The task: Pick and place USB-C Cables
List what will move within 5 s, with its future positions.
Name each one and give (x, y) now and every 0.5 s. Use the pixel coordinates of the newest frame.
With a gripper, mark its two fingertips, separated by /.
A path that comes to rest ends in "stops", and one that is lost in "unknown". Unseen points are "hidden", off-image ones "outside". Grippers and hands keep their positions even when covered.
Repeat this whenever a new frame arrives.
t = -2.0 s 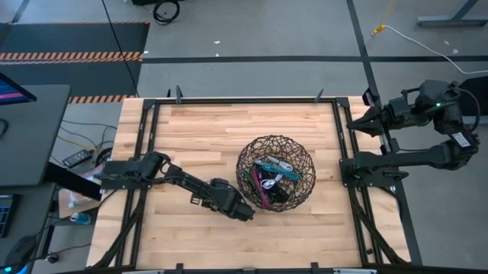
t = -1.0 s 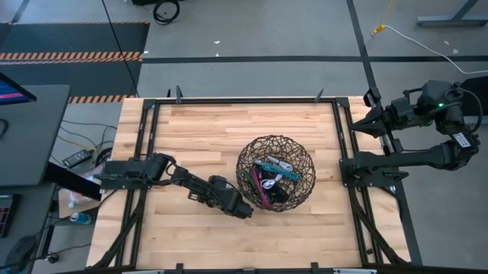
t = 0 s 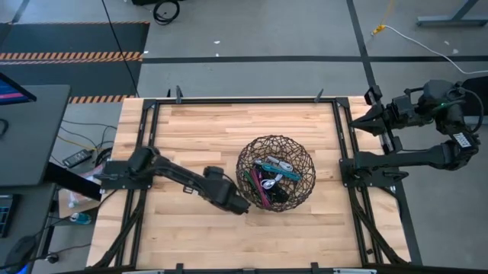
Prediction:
white coiled USB-C cable: hidden hidden (282, 146) (284, 159) (282, 170) stops
robot's left gripper: (206, 188)/(206, 188) (234, 156)/(234, 156) (271, 147)/(271, 147) (276, 159)/(276, 159) (277, 167)/(277, 168) (286, 161)/(287, 166) (311, 139)/(313, 146) (283, 108)/(287, 114) (233, 95)/(238, 101) (214, 94)/(218, 102) (216, 99)/(221, 106)
robot's right gripper: (348, 125)/(348, 125) (347, 124)/(347, 123) (344, 124)/(344, 124) (346, 123)/(345, 122) (346, 122)/(346, 122) (346, 123)/(346, 122) (346, 124)/(346, 124) (345, 123)/(345, 123) (324, 113)/(324, 113) (315, 115)/(315, 115) (334, 147)/(334, 147)

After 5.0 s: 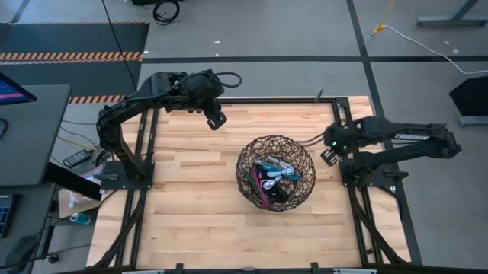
white coiled USB-C cable: (281, 173) (281, 173) (277, 174) (264, 178) (260, 180) (260, 180) (260, 180) (260, 179) (261, 175) stops
black wire basket: (276, 174) (276, 174) (271, 175) (258, 179) (255, 181) (255, 181) (255, 182) (255, 181) (256, 178) stops
robot's right gripper: (334, 147)/(334, 147) (317, 156)/(317, 156) (307, 159)/(307, 159) (289, 160)/(289, 160) (288, 148)/(288, 148) (264, 157)/(264, 157) (254, 165)/(254, 165) (251, 152)/(251, 152) (251, 142)/(251, 142) (247, 139)/(247, 139) (262, 131)/(262, 131)

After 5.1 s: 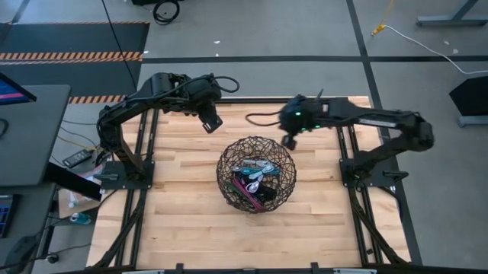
robot's left gripper: (209, 104)/(214, 110) (209, 103)/(213, 110) (209, 103)/(213, 110) (209, 104)/(214, 111) (213, 125)/(216, 132) (194, 147)/(196, 157) (197, 185)/(195, 195) (185, 193)/(180, 201) (186, 163)/(184, 172) (187, 149)/(187, 157) (187, 148)/(187, 156)
robot's right gripper: (274, 129)/(274, 129) (300, 142)/(300, 142) (294, 156)/(294, 156) (288, 150)/(288, 150) (307, 127)/(307, 125) (377, 126)/(376, 125) (373, 139)/(372, 138) (371, 150)/(370, 148) (358, 151)/(357, 150) (340, 146)/(340, 145) (317, 154)/(316, 153)

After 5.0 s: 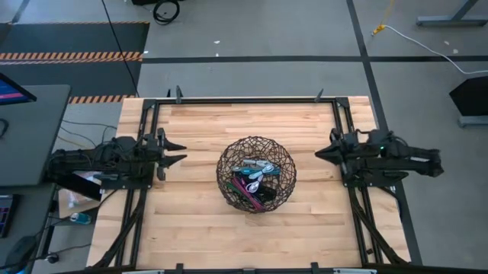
robot's left gripper: (187, 148)/(187, 156) (187, 149)/(188, 156) (187, 147)/(187, 154) (187, 147)/(187, 148) (187, 157)/(187, 158) (187, 166)/(187, 169) (191, 169)/(190, 172) (193, 164)/(193, 166) stops
robot's right gripper: (317, 154)/(316, 153) (306, 157)/(305, 156) (305, 156)/(305, 155) (305, 151)/(305, 150) (304, 148)/(304, 147) (304, 148)/(304, 147) (304, 148)/(304, 147) (304, 148)/(304, 147) (302, 148)/(302, 146) (302, 154)/(302, 152) (302, 161)/(302, 160)

